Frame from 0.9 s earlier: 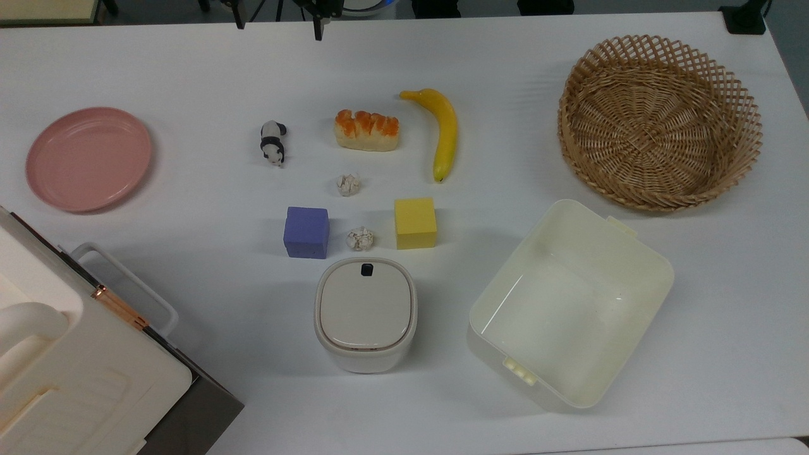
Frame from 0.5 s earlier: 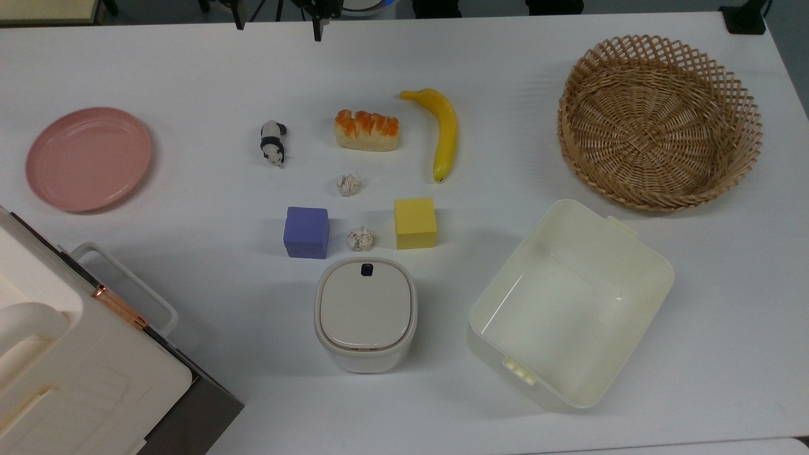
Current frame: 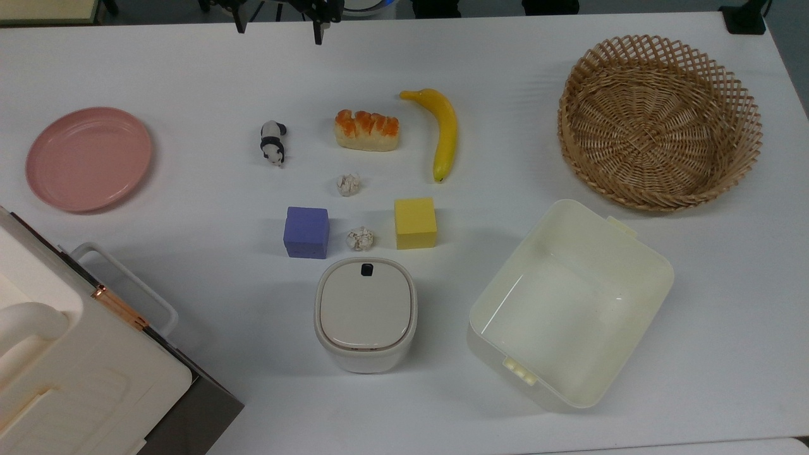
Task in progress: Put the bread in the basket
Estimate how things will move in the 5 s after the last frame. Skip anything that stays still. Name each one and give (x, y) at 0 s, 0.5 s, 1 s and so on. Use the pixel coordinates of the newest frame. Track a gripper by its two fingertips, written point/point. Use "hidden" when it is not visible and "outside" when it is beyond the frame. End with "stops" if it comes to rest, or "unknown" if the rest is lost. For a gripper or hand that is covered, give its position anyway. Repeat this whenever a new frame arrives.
toy bread loaf: (367, 130) (367, 130) (367, 130) (367, 130) (367, 130) (363, 132) (355, 129) (368, 116) (447, 103) (579, 83) (638, 91)
gripper: (246, 27)/(315, 37) (247, 32)/(318, 33) (291, 70)/(346, 39) (335, 111)/(370, 69) (367, 154)/(389, 112) (364, 171)/(380, 130) (361, 144)/(367, 130) (377, 124)/(379, 119) (455, 111)/(459, 108) (586, 89)/(591, 87) (638, 88)/(652, 82)

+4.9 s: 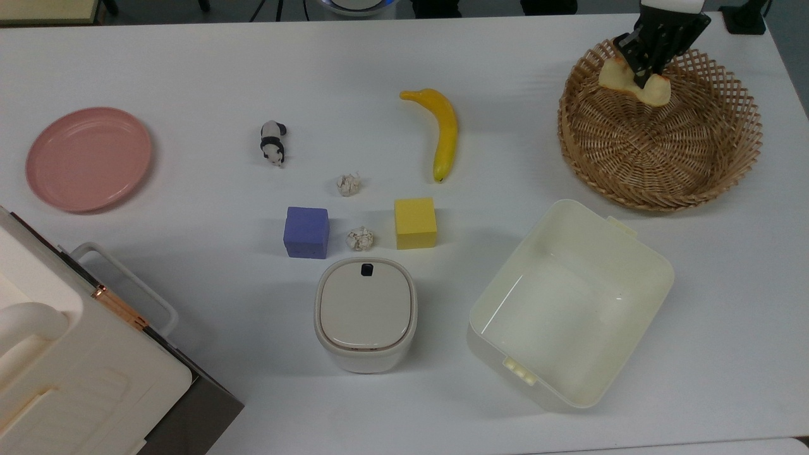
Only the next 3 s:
toy bread loaf: (635, 82) (663, 150) (683, 152) stops
gripper: (640, 85)/(650, 82) (616, 93)/(666, 75) (539, 95)/(600, 83) (389, 48)/(459, 46) outside outside/(336, 3) outside/(330, 3)

